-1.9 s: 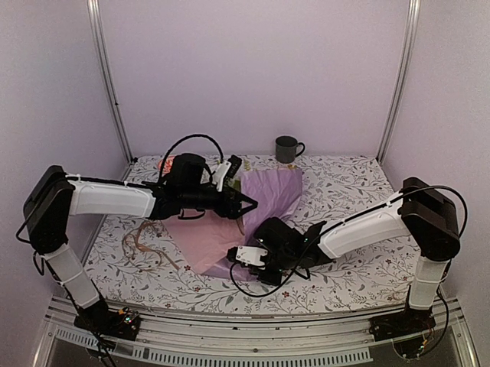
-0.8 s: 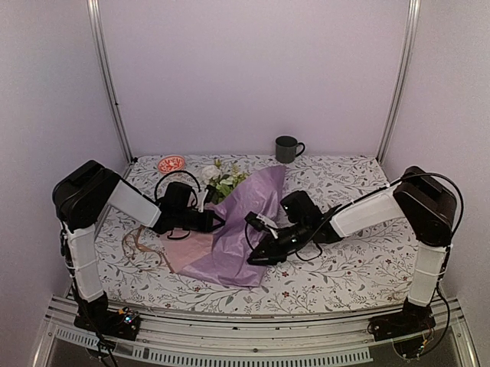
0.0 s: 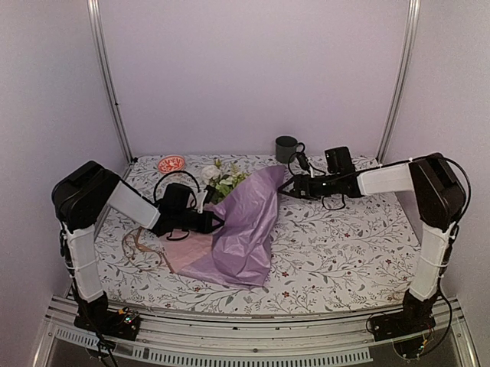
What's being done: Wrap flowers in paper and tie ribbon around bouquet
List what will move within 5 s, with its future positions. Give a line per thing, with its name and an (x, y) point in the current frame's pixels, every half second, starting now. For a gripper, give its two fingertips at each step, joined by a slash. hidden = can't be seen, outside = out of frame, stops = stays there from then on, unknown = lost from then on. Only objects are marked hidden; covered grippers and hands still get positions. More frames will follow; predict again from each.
bunch of flowers: (232, 189) (237, 188) (241, 187) (238, 188) (235, 189) (231, 191) (231, 191) (231, 192) (225, 193) (221, 193) (220, 193)
robot's left gripper: (223, 223)/(223, 223) (229, 205)/(229, 205) (238, 193)/(238, 193) (225, 210)/(231, 212) (228, 190)/(233, 193) (239, 271)/(242, 274) (242, 260)/(245, 266) (250, 275)/(252, 280) (254, 276)/(255, 280) stops
robot's right gripper: (279, 191)/(290, 194) (242, 243)/(247, 230) (254, 277)/(259, 268) (264, 282)/(270, 273) (262, 280)/(267, 274) (265, 278)/(269, 276) (268, 268)/(271, 268) (269, 269)/(271, 269) (272, 245)/(273, 245) (297, 190)/(298, 190) (265, 246)/(265, 246)

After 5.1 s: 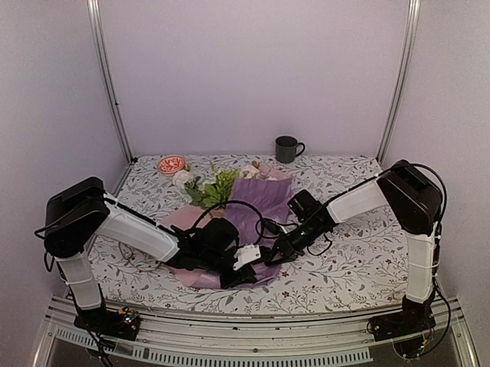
bunch of flowers: (220, 193) (222, 192) (224, 191) (226, 190) (225, 190) (232, 189) (237, 187) stops
robot's left gripper: (254, 275)/(255, 281) (246, 225)/(252, 233) (238, 228)/(245, 233) (223, 208)/(234, 212) (160, 240)/(175, 237) (201, 209)/(212, 209) (182, 221)/(197, 221) (167, 212)/(181, 212) (159, 217)/(173, 216) (178, 228)/(186, 227) (196, 223)/(196, 223)
robot's right gripper: (269, 263)/(269, 263) (272, 266)/(272, 266) (260, 239)/(261, 239) (243, 248)/(243, 248) (247, 247)/(247, 247) (264, 246)/(265, 246) (272, 245)/(273, 245) (272, 245)/(272, 245) (271, 246)/(271, 246) (268, 246)/(269, 246) (262, 246)/(263, 246)

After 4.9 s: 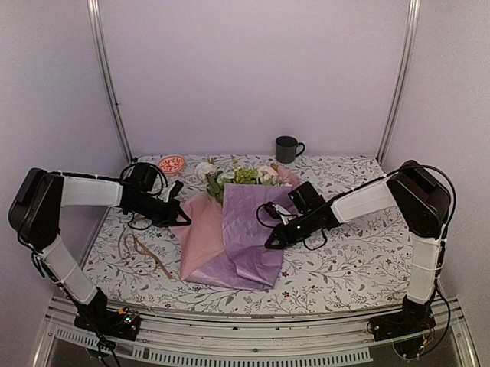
purple and pink wrapping paper: (234, 234) (239, 232) (251, 230) (259, 226) (259, 229) (261, 233) (268, 234) (274, 234) stops
bunch of flowers: (240, 187) (236, 187) (242, 185) (246, 184) (247, 185) stops
robot's left gripper: (191, 223)/(191, 223) (200, 214)/(200, 214) (235, 191)/(235, 191) (256, 195)/(256, 195) (257, 205)/(257, 205) (254, 198)/(254, 198) (267, 214)/(267, 214) (270, 222)/(270, 222) (270, 224)/(270, 224) (277, 213)/(277, 213) (281, 225)/(281, 225)
robot's right gripper: (266, 246)/(267, 246) (240, 251)/(241, 250) (245, 255)/(246, 255) (250, 247)/(251, 247) (259, 226)/(260, 227) (252, 239)/(253, 239) (255, 234)/(256, 235) (277, 212)/(278, 213) (277, 244)/(278, 244) (271, 251)/(271, 251) (275, 244)/(276, 245)

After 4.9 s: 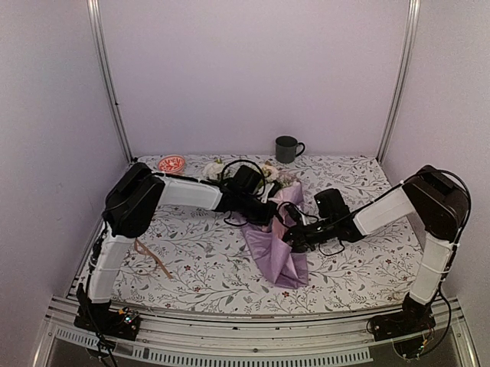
robot's left gripper: (282, 223)/(282, 223) (281, 227)/(281, 227) (281, 227)/(281, 227) (276, 220)/(284, 221) (278, 160)/(293, 167) (282, 234)/(292, 242) (284, 236)/(294, 245) (284, 237)/(294, 248) (284, 237)/(293, 249) (290, 243)/(298, 258) (300, 268)/(302, 286)
robot's right gripper: (275, 247)/(276, 247) (295, 214)/(304, 217) (271, 241)/(280, 238) (303, 264)/(304, 264) (303, 270)/(304, 270) (302, 270)/(303, 271) (309, 221)/(317, 227) (288, 197)/(301, 202) (295, 194)/(311, 197) (297, 199)/(297, 200) (296, 197)/(300, 198)

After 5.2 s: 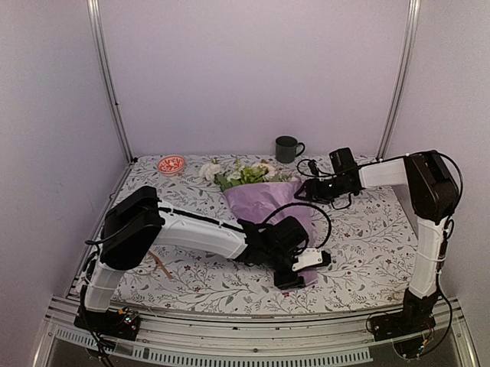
tan ribbon: (139, 245) (139, 245) (139, 245) (139, 245) (139, 245) (139, 245) (140, 245) (144, 245) (161, 249) (180, 249) (180, 249)
robot's left gripper: (300, 269)/(302, 286) (301, 271)/(301, 289) (300, 272)/(301, 289) (277, 230)/(289, 258) (183, 156)/(215, 164) (165, 261)/(182, 257) (154, 271)/(168, 264) (168, 261)/(169, 260) (227, 275)/(227, 275) (318, 303)/(318, 303) (215, 197)/(231, 209)
robot's right gripper: (297, 196)/(308, 198) (302, 220)/(314, 227) (290, 219)/(297, 226) (294, 230)/(295, 231) (296, 228)/(296, 228) (295, 228)/(295, 228) (294, 229)/(294, 229) (294, 229)/(294, 229) (292, 221)/(293, 221) (285, 212)/(285, 212) (283, 213)/(283, 214)

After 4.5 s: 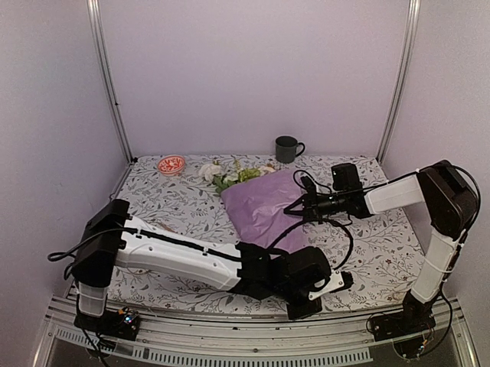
tan ribbon: (180, 249) (180, 249) (179, 248) (187, 253) (191, 255) stops
robot's left gripper: (318, 303)/(318, 303) (215, 197)/(231, 209) (127, 202)/(143, 201) (174, 232)/(183, 232) (209, 232)/(224, 237) (270, 266)/(281, 302) (268, 252)/(278, 274) (270, 252)/(270, 252) (271, 259)/(271, 259) stops
robot's right gripper: (285, 212)/(285, 212) (283, 213)/(283, 214) (284, 214)/(284, 215) (284, 215)/(284, 215) (281, 213)/(281, 213) (276, 219)/(276, 219) (274, 219)/(274, 220) (273, 217)/(275, 219) (293, 224)/(304, 227) (298, 299)/(305, 290) (274, 313)/(279, 297)

